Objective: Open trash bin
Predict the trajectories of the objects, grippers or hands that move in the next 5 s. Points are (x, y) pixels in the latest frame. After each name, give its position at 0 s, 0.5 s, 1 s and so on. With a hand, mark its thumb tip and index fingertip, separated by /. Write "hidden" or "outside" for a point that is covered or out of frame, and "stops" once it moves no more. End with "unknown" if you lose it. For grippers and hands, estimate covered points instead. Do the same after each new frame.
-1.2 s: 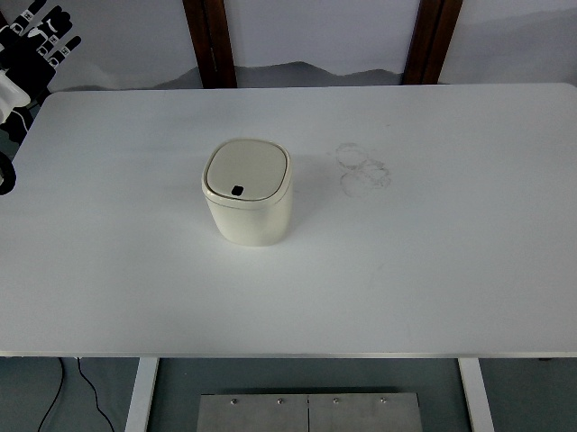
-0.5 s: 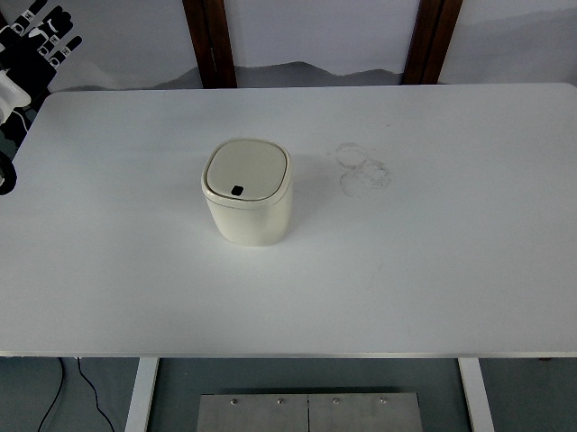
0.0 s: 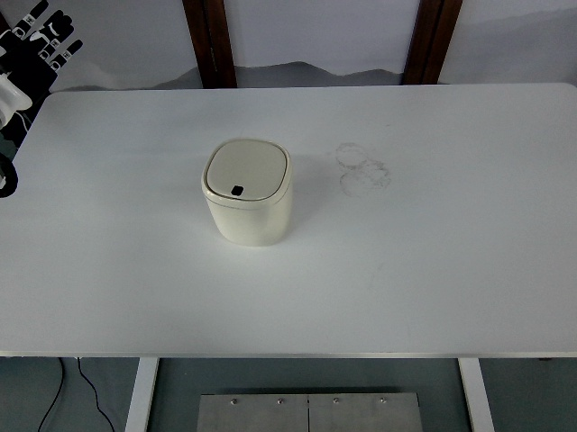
cream trash bin lid: (246, 170) (246, 170) (246, 170) (246, 170) (246, 170) (246, 170) (246, 170) (246, 170) (247, 167) (248, 146) (252, 121)
black and white robot hand: (69, 17)/(46, 2) (76, 16)/(53, 2) (102, 7)/(83, 0) (167, 12)/(153, 0) (245, 55)/(238, 14) (257, 135)/(275, 81) (249, 178)/(273, 128) (249, 200)/(272, 153) (250, 197)/(273, 150) (256, 158)/(281, 106) (266, 112)/(290, 55)

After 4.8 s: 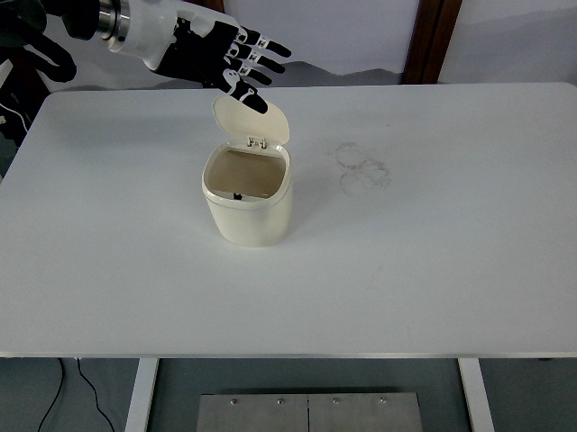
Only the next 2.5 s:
black and white robot hand: (266, 112)/(290, 55) outside outside outside (56, 0)/(34, 0) (62, 0)/(42, 0)

